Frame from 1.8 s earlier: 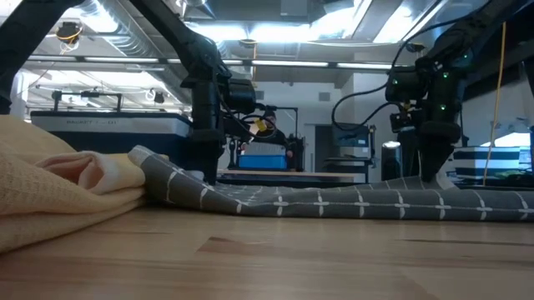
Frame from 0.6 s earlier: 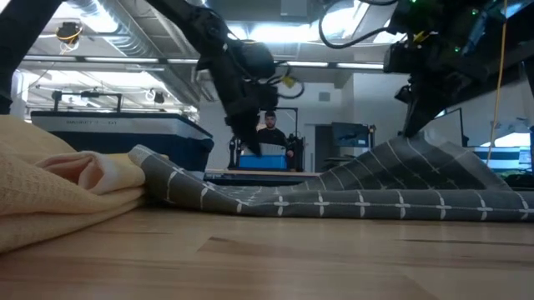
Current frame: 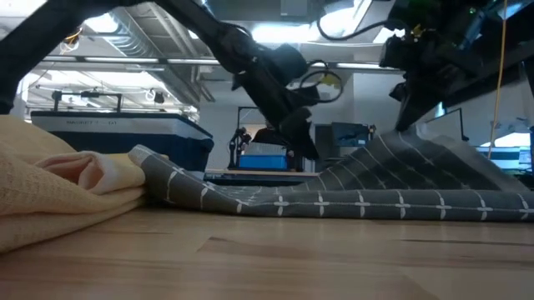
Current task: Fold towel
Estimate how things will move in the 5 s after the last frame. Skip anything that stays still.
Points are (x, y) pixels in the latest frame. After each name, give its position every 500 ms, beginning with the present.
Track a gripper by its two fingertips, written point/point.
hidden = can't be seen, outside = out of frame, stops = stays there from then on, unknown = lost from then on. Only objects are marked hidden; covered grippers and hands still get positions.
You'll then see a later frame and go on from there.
gray checked towel: (364, 185) (367, 178) (369, 171) (370, 165) (367, 166) (359, 169) (346, 173) (339, 177) (332, 180) (337, 187) (341, 194)
robot's left gripper: (312, 156)/(317, 156) (321, 162)/(322, 165) (296, 172)/(296, 174) (249, 182)/(249, 182) (212, 180)/(211, 179) (216, 162)/(216, 162) (220, 151)/(220, 151) (223, 150)/(223, 150) (216, 158)/(216, 158) (214, 162)/(215, 165) (247, 158)/(249, 159)
robot's right gripper: (401, 121)/(400, 121) (394, 99)/(394, 99) (396, 70)/(396, 70) (408, 56)/(408, 56) (413, 63)/(413, 63) (418, 89)/(418, 89) (418, 111)/(418, 111) (409, 126)/(409, 126) (399, 133)/(399, 133) (388, 145)/(390, 141) (386, 123)/(385, 128)

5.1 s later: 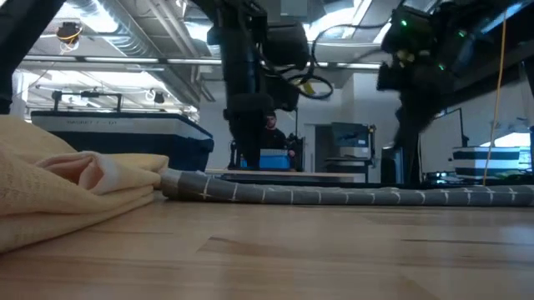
robot's left gripper: (253, 165)/(254, 166) (234, 203)/(235, 207) (240, 210)/(242, 213) (263, 105)/(266, 98) (253, 142)/(257, 143) (240, 175)/(242, 176) (227, 182)/(229, 183) (236, 179)/(237, 181) (233, 185)/(235, 187) (234, 186)/(235, 187) (235, 167)/(235, 168)
robot's right gripper: (395, 134)/(393, 140) (484, 193)/(477, 195) outside (500, 133)/(486, 145) (453, 139)/(449, 142) (456, 141)/(447, 143) stops

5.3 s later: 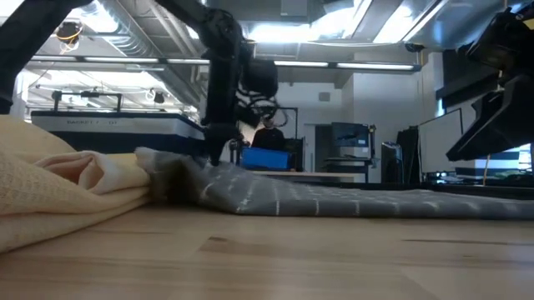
gray checked towel: (330, 197) (325, 196) (325, 196) (325, 196) (331, 199) (341, 207) (342, 212) (331, 218) (305, 226) (292, 228) (292, 228)
robot's left gripper: (216, 162)/(216, 162) (199, 167)/(199, 168) (202, 166)/(202, 169) (238, 154)/(242, 154) (211, 206)/(213, 211) (203, 213)/(196, 216) (263, 129)/(267, 130) (201, 210)/(205, 216) (179, 189)/(178, 187) (234, 180)/(238, 172) (224, 198)/(229, 195)
robot's right gripper: (464, 143)/(452, 146) (464, 144)/(452, 146) (466, 145)/(453, 147) (459, 146)/(445, 142) (507, 205)/(481, 201) outside (511, 117)/(479, 119) (528, 198)/(502, 189) outside/(530, 177) (492, 158)/(463, 154) (531, 175)/(475, 172)

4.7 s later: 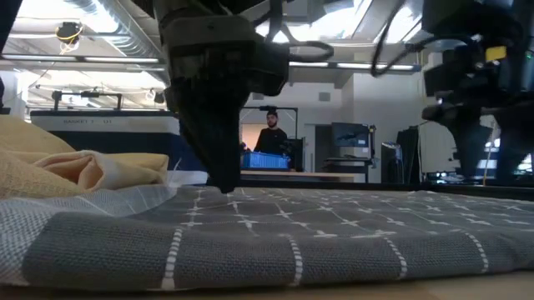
gray checked towel: (292, 228) (291, 227) (291, 222) (305, 213) (301, 215) (282, 227) (283, 231) (283, 228) (289, 216) (294, 211) (295, 210)
folded yellow towel: (65, 187) (65, 187) (64, 187) (60, 186) (56, 183) (56, 178) stops
robot's left gripper: (226, 191)/(230, 186) (217, 202)/(221, 201) (210, 212)/(205, 218) (208, 187)/(203, 189) (133, 210)/(119, 212) (101, 200)/(78, 201) (199, 158)/(200, 153) (194, 193)/(189, 193) (210, 194)/(203, 204) (196, 190)/(184, 192) (184, 207)/(173, 210)
robot's right gripper: (505, 169)/(471, 166) outside/(485, 174) (509, 202)/(470, 195) outside/(504, 206) outside/(498, 193) outside/(522, 203) outside/(511, 189) outside/(489, 191) (514, 193)/(477, 188) (514, 170)/(477, 172) (516, 172)/(480, 174)

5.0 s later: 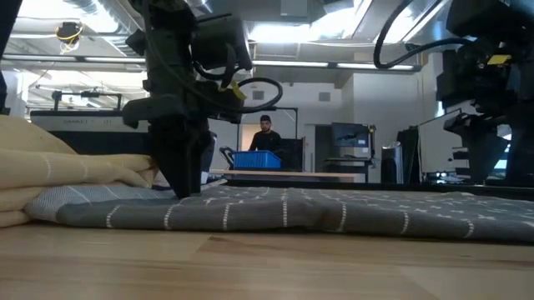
gray checked towel: (295, 210) (295, 210) (295, 210) (296, 210) (299, 209) (307, 200) (319, 171) (335, 149) (339, 144) (336, 164) (334, 183)
robot's left gripper: (184, 207)/(173, 210) (185, 208)/(175, 211) (186, 208)/(176, 211) (186, 208)/(177, 211) (177, 209)/(167, 212) (171, 211)/(171, 211) (205, 120)/(204, 120) (204, 91)/(204, 91) (226, 79)/(226, 79) (142, 148)/(142, 149) (130, 160)/(127, 160)
robot's right gripper: (516, 172)/(480, 174) outside outside outside outside outside outside (501, 83)/(501, 83) (469, 71)/(469, 71) outside outside

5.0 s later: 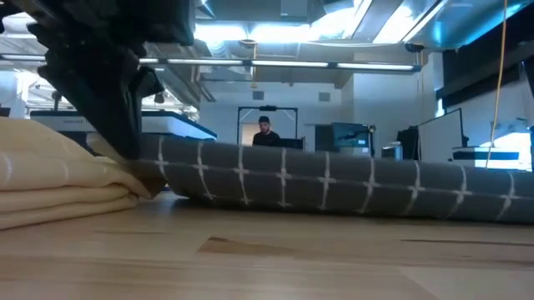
gray checked towel: (334, 182) (335, 196) (338, 202) (341, 201) (342, 201) (340, 201) (337, 200) (338, 199) (340, 200) (340, 200) (348, 196)
robot's left gripper: (131, 159)/(129, 159) (164, 102)/(151, 74) (223, 198)/(225, 203) (214, 177)/(219, 181) (325, 136)/(333, 132) (297, 210)/(297, 215) (292, 214)/(290, 220) (295, 213)/(294, 218) (315, 199)/(314, 204) (388, 133)/(397, 130) (394, 211)/(406, 215)
robot's right gripper: outside outside (525, 155)/(499, 152) (496, 181)/(483, 177) (529, 156)/(526, 159) outside outside (499, 181)/(527, 204) (502, 200)/(509, 204) (505, 198)/(506, 199) (487, 170)/(488, 171)

